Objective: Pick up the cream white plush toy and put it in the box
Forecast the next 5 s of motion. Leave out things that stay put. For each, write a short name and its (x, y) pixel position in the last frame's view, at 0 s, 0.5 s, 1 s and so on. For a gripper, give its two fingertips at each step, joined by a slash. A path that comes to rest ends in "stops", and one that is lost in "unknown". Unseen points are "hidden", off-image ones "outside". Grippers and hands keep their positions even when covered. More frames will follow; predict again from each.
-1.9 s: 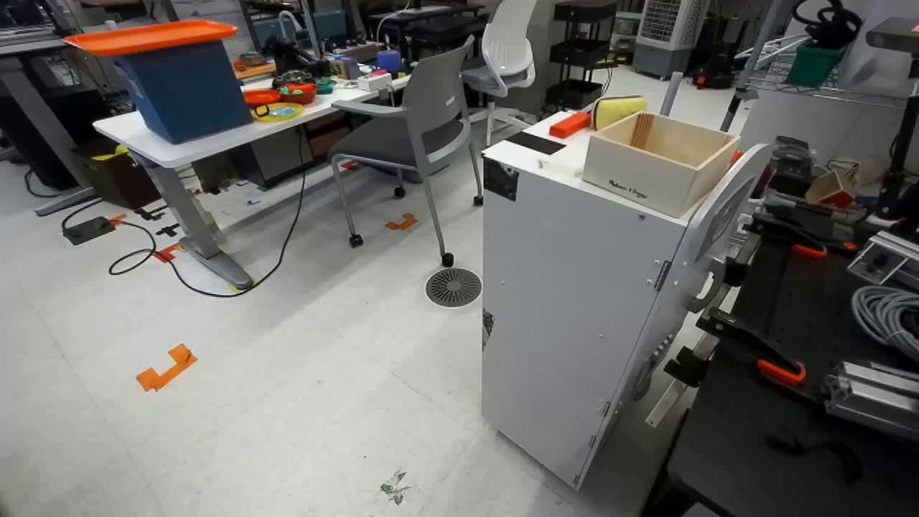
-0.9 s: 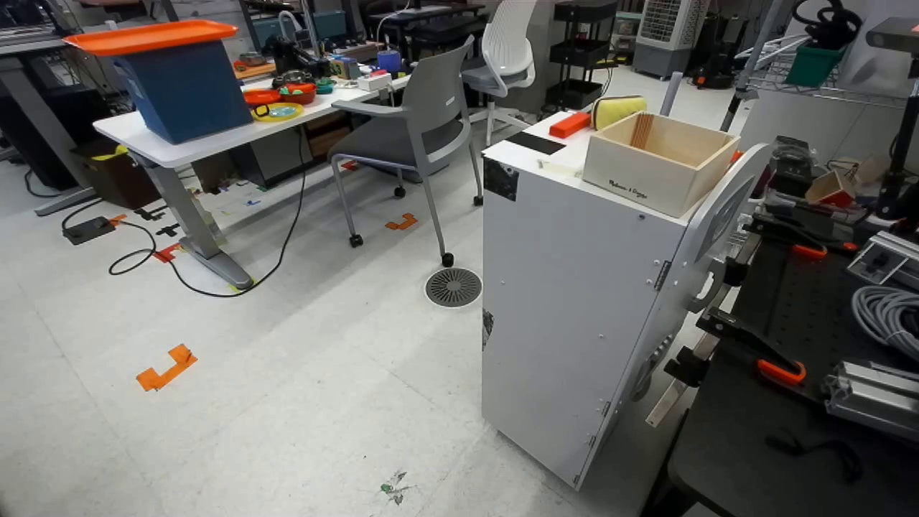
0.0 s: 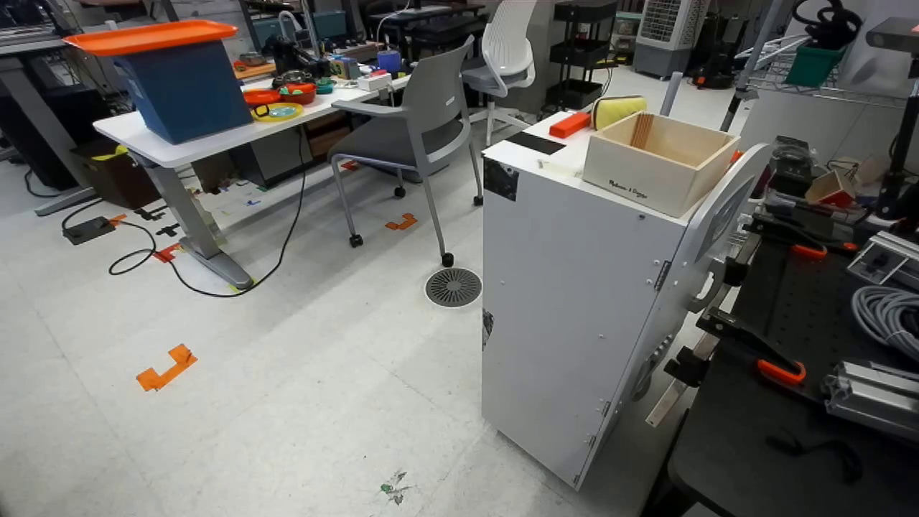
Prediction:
gripper: outside outside outside outside outside outside outside outside outside outside (796, 8)/(743, 15)

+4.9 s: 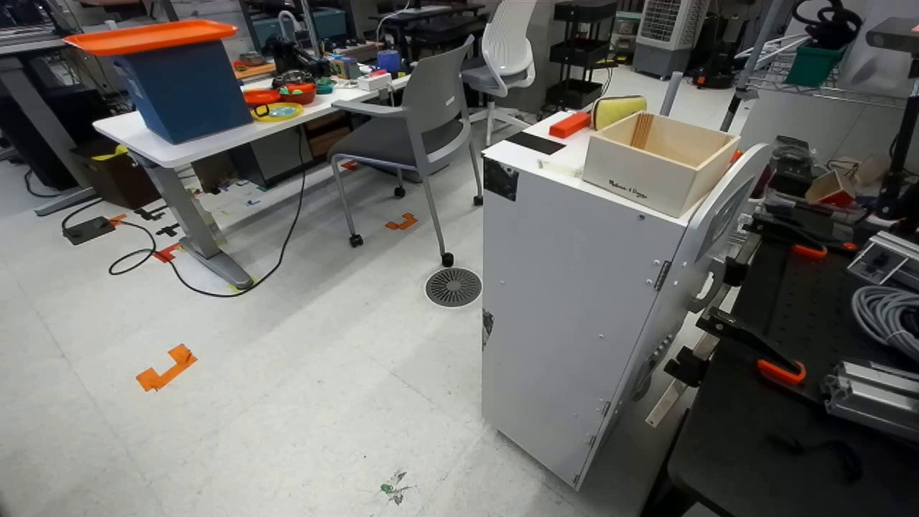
gripper: outside/(747, 5) (794, 9)/(741, 16) outside/(741, 0) (762, 29)/(707, 36) (734, 49)/(680, 55) (713, 58)/(661, 66) (704, 73)/(652, 79) (698, 72)/(645, 78) (699, 72)/(647, 78) (693, 70)/(641, 78) (675, 81)/(623, 89)

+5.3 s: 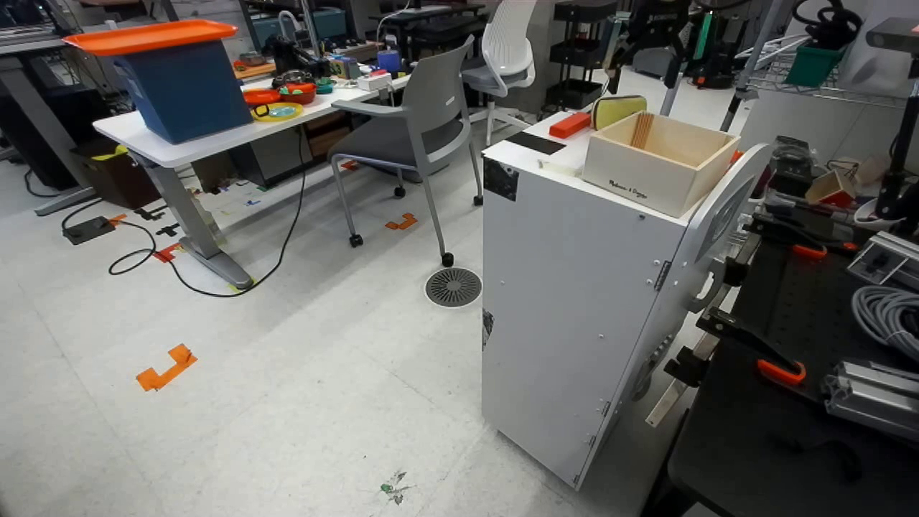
cream white plush toy: (619, 113) (619, 113) (619, 114) (623, 115) (621, 115) (616, 104) (621, 73) (635, 39) (663, 27) (664, 96) (656, 149)
gripper: (667, 86)/(615, 93) (663, 91)/(610, 97) (660, 97)/(611, 101) (644, 102)/(625, 104) (636, 103)/(633, 103) (631, 94)/(628, 94) (631, 62)/(628, 62) (653, 21)/(650, 20) (682, 8)/(679, 8) (720, 27)/(716, 27) (736, 43)/(730, 43)

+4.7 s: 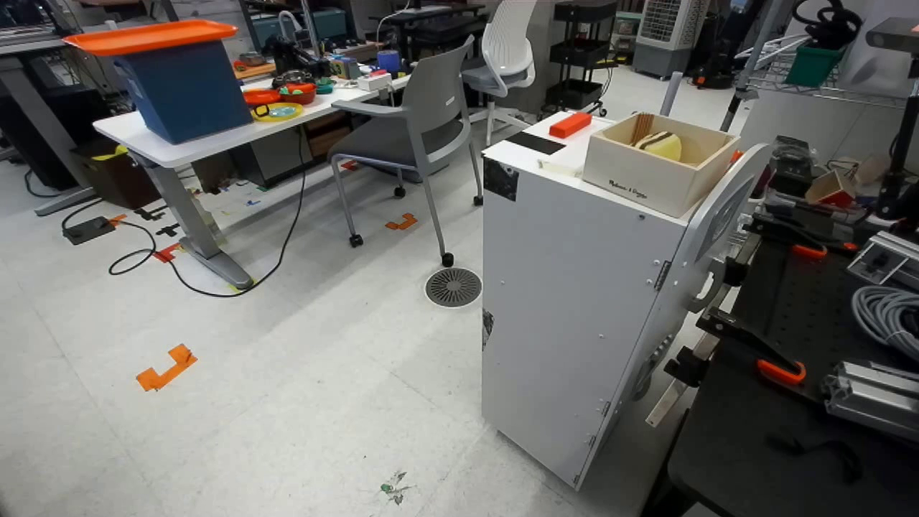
gripper: (730, 39)/(729, 39) (744, 43)/(728, 45) (779, 60)/(752, 71) (793, 93)/(772, 110) (794, 82)/(766, 98) (807, 26)/(774, 36) outside outside stops

